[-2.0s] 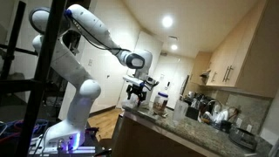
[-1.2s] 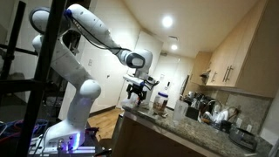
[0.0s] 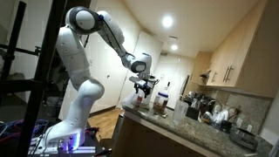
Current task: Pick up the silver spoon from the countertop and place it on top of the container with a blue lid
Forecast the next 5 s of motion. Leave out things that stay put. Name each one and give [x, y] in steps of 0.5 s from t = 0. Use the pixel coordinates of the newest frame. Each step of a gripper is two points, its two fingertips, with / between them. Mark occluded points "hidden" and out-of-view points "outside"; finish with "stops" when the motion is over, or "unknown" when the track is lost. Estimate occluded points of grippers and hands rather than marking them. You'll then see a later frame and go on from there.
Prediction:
gripper: [146, 98]/[138, 94] [153, 106]/[146, 102] [154, 107]/[148, 103] [157, 110]/[151, 106] [158, 110]/[153, 105] [159, 115]/[154, 111] [161, 115]/[157, 112] [160, 114]/[159, 113] [159, 112]/[159, 112] [165, 108]/[165, 108] [158, 102]/[155, 100]

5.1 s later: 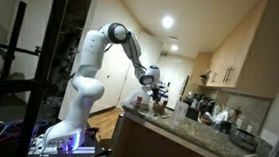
gripper: [157, 103]/[154, 101] [157, 112]/[151, 107] [160, 115]/[154, 110] [162, 116]/[156, 111] [162, 116]/[160, 114] [161, 115]/[161, 115] [161, 114]/[161, 114] [166, 102]/[166, 102] [164, 98]/[163, 97] [162, 107]/[156, 104] [162, 110]/[154, 107]

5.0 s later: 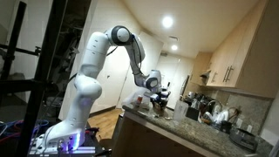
silver spoon: [156, 116] [156, 116] [156, 116] [156, 116] [156, 116] [157, 115] [159, 111] [161, 101] [160, 91] [161, 83] [163, 82]
gripper: [162, 110]/[154, 107] [160, 112]/[153, 108] [161, 116]/[154, 112] [159, 116]/[154, 113] [156, 114]/[155, 114] [157, 115]/[157, 114] [162, 112]/[162, 112] [161, 98]/[161, 98] [160, 93]/[160, 93] [163, 82]/[163, 82] [163, 82]/[163, 82]

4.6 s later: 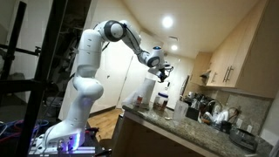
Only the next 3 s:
silver spoon: [162, 82] [164, 82] [165, 82] [164, 86] [165, 90] [164, 92] [163, 93]
gripper: [163, 82]/[163, 82] [164, 82]/[164, 82] [166, 82]/[166, 82] [164, 86]/[164, 86] [166, 91]/[166, 91] [164, 93]/[164, 93] [165, 93]/[164, 93]

